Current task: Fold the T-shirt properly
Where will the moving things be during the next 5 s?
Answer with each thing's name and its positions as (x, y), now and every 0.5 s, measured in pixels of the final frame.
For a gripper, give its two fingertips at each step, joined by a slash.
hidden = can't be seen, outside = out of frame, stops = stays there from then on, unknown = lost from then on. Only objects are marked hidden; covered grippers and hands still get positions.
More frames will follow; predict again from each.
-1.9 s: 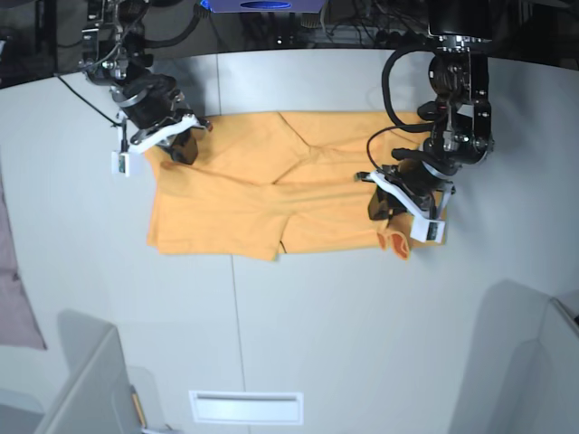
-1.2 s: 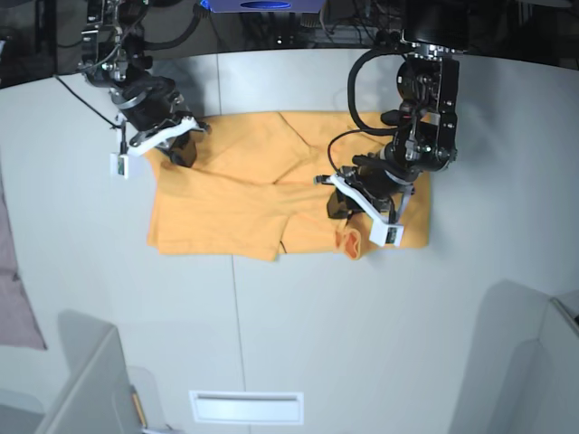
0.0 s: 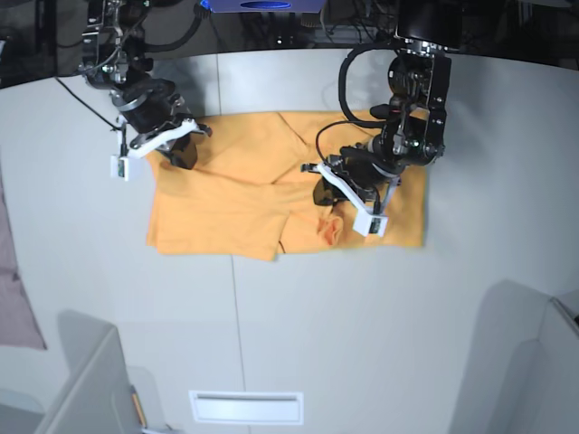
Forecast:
robot's left gripper: (317, 198)/(314, 197) (317, 200)/(305, 198) (270, 183)/(241, 177) (322, 189)/(322, 189) (498, 171)/(497, 171) (492, 159)/(492, 159) (437, 153)/(437, 153) (402, 168)/(402, 168) (426, 167)/(426, 167) stops
robot's right gripper: (185, 171)/(185, 171) (185, 169)/(185, 169) (185, 169)/(185, 169) (128, 177)/(128, 177) (114, 209)/(103, 188) (175, 190)/(158, 176) (171, 184)/(167, 180) (168, 184)/(166, 183) (143, 194)/(129, 181) (181, 194)/(167, 182) (217, 188)/(202, 178)

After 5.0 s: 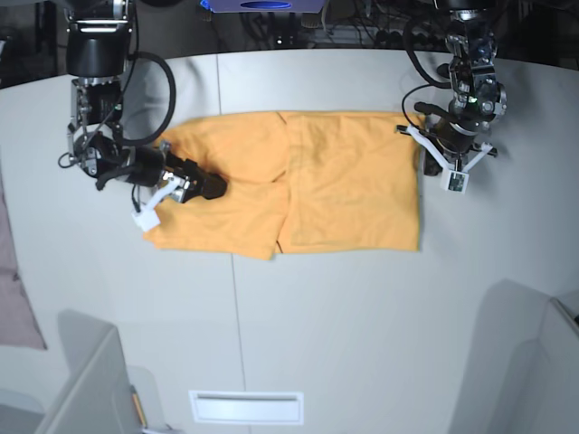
yellow-orange T-shirt: (289, 183) (265, 183) (273, 183) (297, 181) (309, 181) (315, 182) (317, 183) (318, 184) (324, 184) stops
robot's left gripper: (425, 167)/(425, 167) (396, 167)/(396, 167) (352, 161)/(351, 161) (363, 160)/(363, 160) (365, 159)/(364, 159) (366, 157)/(366, 157) (443, 148)/(442, 148) (478, 154)/(477, 154) (502, 151)/(502, 151) (522, 136)/(522, 136) (522, 136)/(522, 136)
robot's right gripper: (217, 188)/(202, 178) (176, 184)/(174, 183) (199, 197)/(196, 196) (259, 208)/(255, 207) (309, 200)/(305, 199) (328, 208)/(324, 207) (350, 203)/(309, 194) (401, 202)/(359, 200) (367, 214)/(342, 218) (285, 180)/(284, 180) (350, 135)/(350, 135)

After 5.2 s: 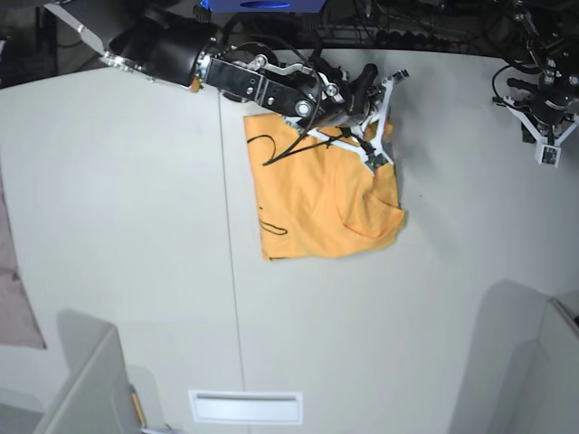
yellow-orange T-shirt: (324, 184) (325, 183) (328, 180) (341, 172) (341, 172) (341, 172) (341, 172) (330, 168) (317, 164) (294, 169) (287, 175)
robot's left gripper: (522, 137)/(522, 137) (523, 136)/(523, 136) (535, 128)/(535, 128) (547, 130)/(547, 130) (491, 149)/(462, 143) (424, 157)/(392, 158) (391, 172)/(358, 177) (359, 171)/(355, 172) (337, 176)/(333, 174) (315, 188)/(313, 183) (300, 193)/(299, 187)
robot's right gripper: (378, 118)/(378, 119) (329, 180)/(329, 180) (370, 163)/(370, 163) (394, 154)/(393, 154) (282, 166)/(282, 166) (258, 145)/(257, 145) (259, 141)/(259, 141) (181, 148)/(181, 148) (131, 135)/(131, 135) (123, 137)/(123, 137) (112, 144)/(112, 144)

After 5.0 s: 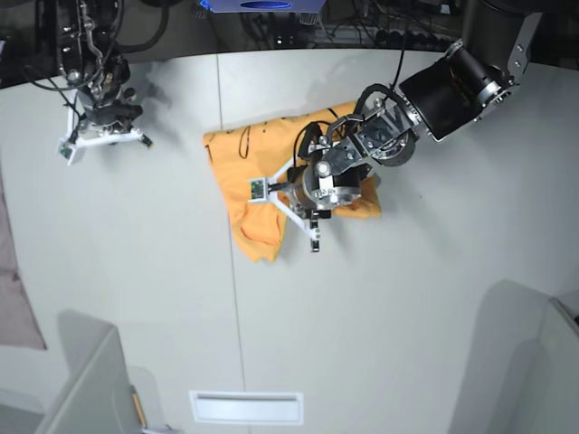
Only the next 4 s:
robot's left gripper: (300, 193)/(299, 187) (292, 194)/(292, 189) (289, 223)/(290, 191) (306, 275)/(290, 227) (402, 157)/(402, 156) (405, 51)/(405, 51) outside outside outside
robot's right gripper: (112, 144)/(112, 144) (114, 142)/(113, 142) (114, 142)/(114, 142) (124, 144)/(124, 144) (117, 128)/(117, 128) (141, 68)/(141, 68) outside outside outside

